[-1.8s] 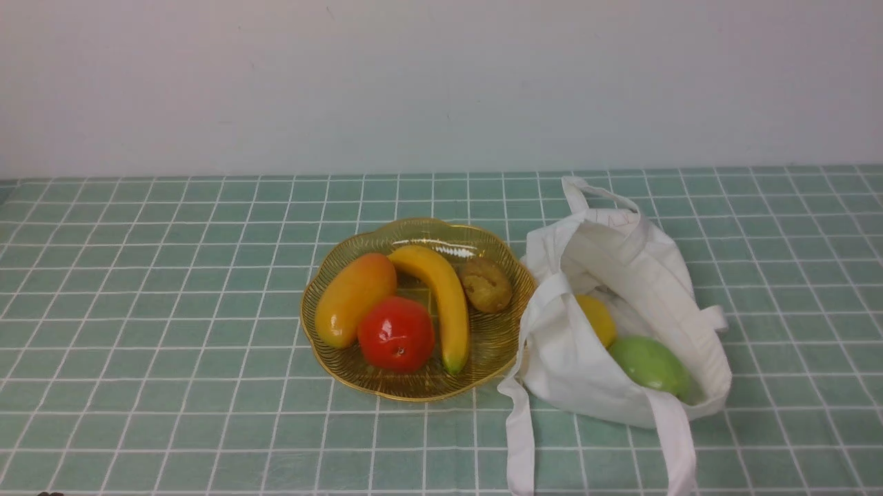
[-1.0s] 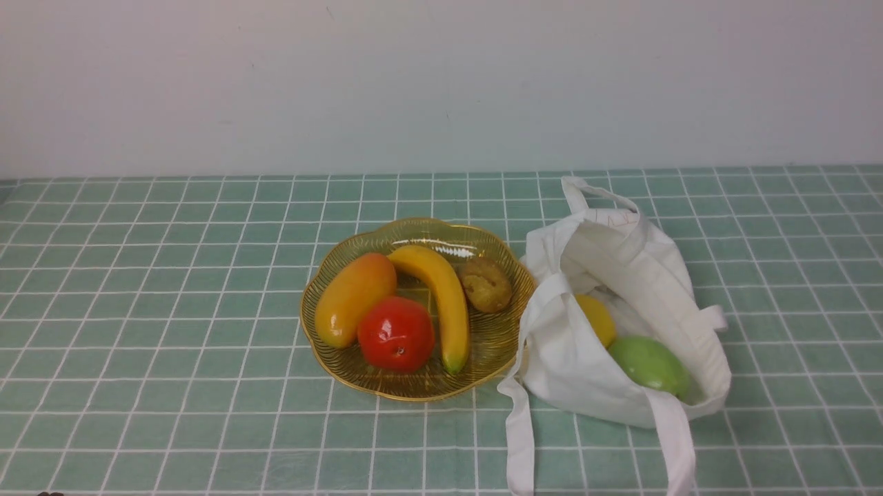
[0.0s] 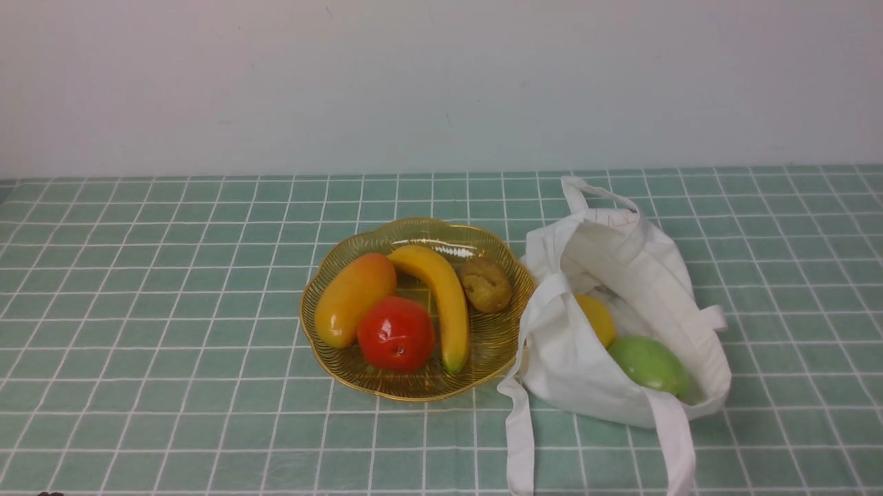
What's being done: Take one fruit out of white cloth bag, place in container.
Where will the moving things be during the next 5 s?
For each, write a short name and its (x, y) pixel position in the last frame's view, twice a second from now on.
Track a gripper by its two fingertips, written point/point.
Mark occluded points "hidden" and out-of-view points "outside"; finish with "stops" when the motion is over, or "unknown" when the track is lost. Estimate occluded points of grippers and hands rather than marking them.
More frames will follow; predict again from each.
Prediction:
green apple: (647, 372) (646, 372) (645, 372) (646, 373) (652, 375) (677, 358) (714, 328) (671, 298) (505, 268) (433, 262) (424, 270)
robot's right gripper: outside outside (778, 333)/(780, 333) (630, 318)/(681, 317) (617, 361)/(680, 353) (616, 358)/(671, 352) (658, 365)/(716, 351) (665, 221)/(735, 215) (416, 233)/(475, 217) (408, 242)/(471, 227) (463, 240)/(503, 224)

